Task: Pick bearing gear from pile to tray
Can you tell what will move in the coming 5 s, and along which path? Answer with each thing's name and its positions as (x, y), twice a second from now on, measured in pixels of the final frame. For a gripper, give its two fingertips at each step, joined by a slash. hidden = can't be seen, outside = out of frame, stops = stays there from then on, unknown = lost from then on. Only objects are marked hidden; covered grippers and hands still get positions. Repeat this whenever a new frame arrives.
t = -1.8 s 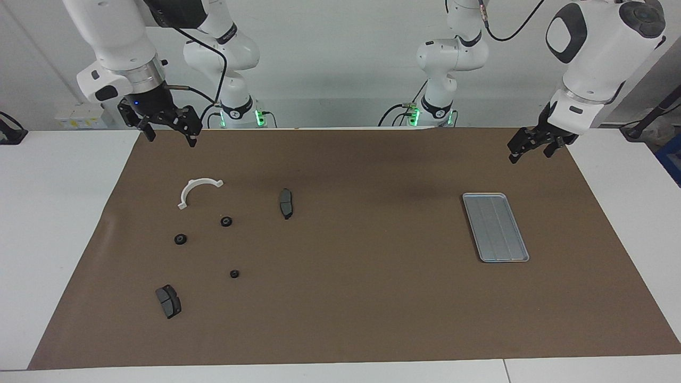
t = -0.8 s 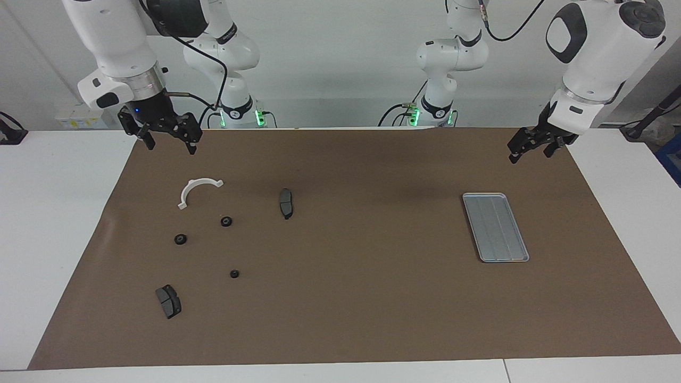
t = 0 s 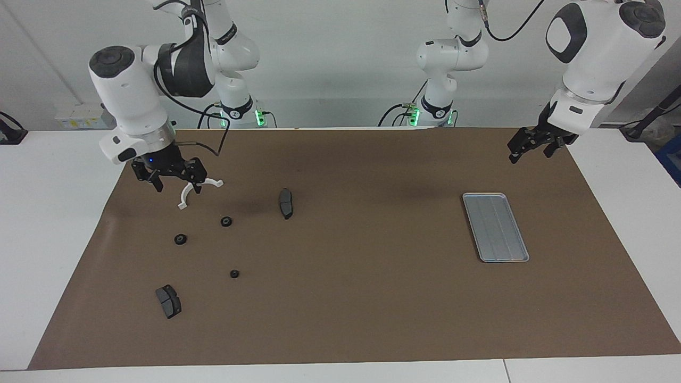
black bearing gear: (181, 239) (181, 239) (181, 239) (181, 240) (196, 242) (248, 240) (286, 236) (362, 227) stops
robot's left gripper: (515, 160)/(547, 154) (515, 160)/(547, 154) (515, 160)/(547, 154) (515, 160)/(547, 154) (515, 160)/(547, 154) (515, 160)/(547, 154) (515, 160)/(547, 154) (515, 160)/(547, 154) (512, 160)/(545, 155) (422, 171)/(454, 166) (368, 205)/(397, 201)
robot's right gripper: (161, 204)/(195, 204) (153, 232)/(184, 231) (163, 243)/(191, 242) (175, 244)/(186, 243) (200, 248)/(212, 247) (265, 240)/(276, 241) (338, 237)/(348, 239) (356, 225)/(369, 227) (320, 230)/(350, 236) (264, 225)/(294, 227) (219, 224)/(249, 221)

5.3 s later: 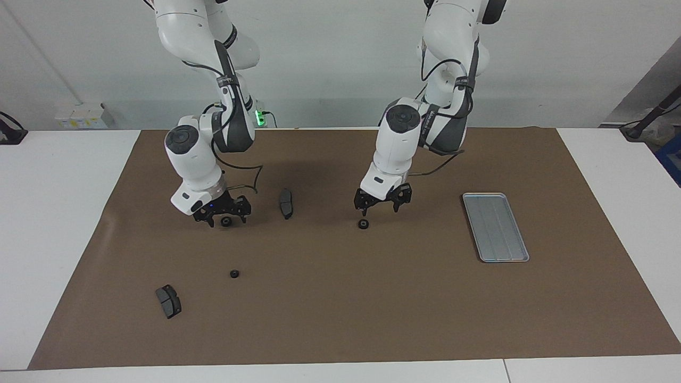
black bearing gear: (363, 224) (363, 224) (363, 224) (363, 224) (364, 224) (377, 228) (441, 230) (502, 228) (505, 230) stops
black bearing gear: (226, 221) (226, 221) (226, 221) (231, 223) (247, 221) (260, 220) (293, 221) (337, 221) (355, 223) stops
robot's left gripper: (362, 227)/(390, 223) (363, 228)/(387, 227) (352, 227)/(376, 227) (353, 226)/(371, 226) (357, 225)/(369, 225) (367, 228)/(377, 227) (439, 241)/(450, 239) (505, 228)/(516, 228) (497, 232)/(513, 232) (463, 236)/(484, 234) (390, 225)/(410, 222)
robot's right gripper: (214, 227)/(243, 223) (208, 226)/(236, 221) (219, 226)/(230, 224) (227, 228)/(238, 226) (242, 224)/(253, 223) (254, 222)/(265, 222) (282, 225)/(292, 225) (335, 222)/(345, 224) (349, 225)/(364, 229) (311, 239)/(339, 246) (254, 260)/(285, 262)

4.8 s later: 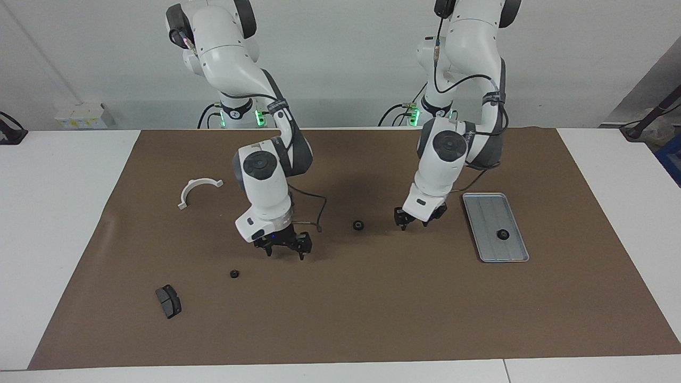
black bearing gear: (359, 226) (359, 226) (359, 226) (359, 226) (359, 226) (359, 226) (359, 226) (370, 227) (412, 228) (464, 219) (490, 214)
small black bearing gear: (234, 273) (234, 273) (234, 273) (234, 273) (235, 271) (239, 261) (251, 250) (274, 244) (315, 233) (341, 223) (356, 218)
robot's left gripper: (407, 229)/(427, 225) (369, 225)/(388, 223) (362, 228)/(381, 227) (349, 224)/(368, 224) (351, 225)/(367, 225) (351, 227)/(367, 226) (354, 228)/(364, 227) (358, 227)/(368, 227) (427, 236)/(438, 234) (487, 221)/(498, 220) (486, 210)/(504, 211)
robot's right gripper: (274, 254)/(304, 257) (230, 268)/(261, 267) (226, 274)/(251, 273) (229, 275)/(242, 274) (232, 273)/(240, 273) (234, 264)/(242, 263) (242, 251)/(251, 251) (266, 246)/(274, 246) (323, 230)/(330, 231) (350, 217)/(358, 217) (335, 217)/(363, 219)

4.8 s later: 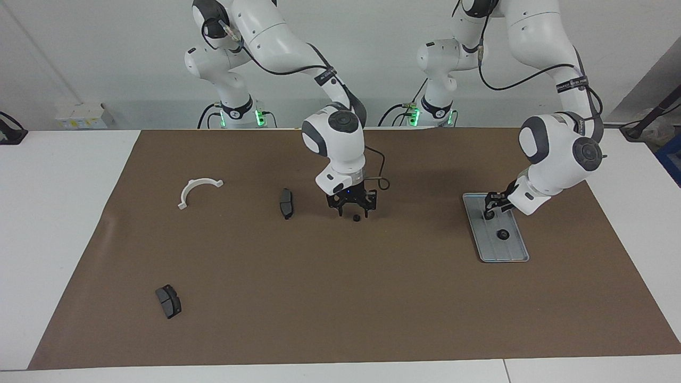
small black bearing gear: (356, 218) (356, 218) (356, 218) (356, 218) (356, 218) (358, 219) (362, 221) (391, 229) (449, 232) (483, 226) (490, 222)
robot's left gripper: (489, 210)/(502, 210) (471, 217)/(495, 216) (381, 217)/(403, 213) (363, 223)/(382, 220) (347, 219)/(365, 217) (350, 220)/(363, 219) (353, 221)/(360, 220) (392, 233)/(399, 231) (477, 233)/(484, 232) (490, 226)/(503, 225) (508, 223)/(538, 221)
robot's right gripper: (344, 215)/(365, 217) (300, 219)/(331, 222) (228, 202)/(261, 204) (167, 172)/(205, 173) (159, 155)/(197, 156) (161, 154)/(200, 154) stops

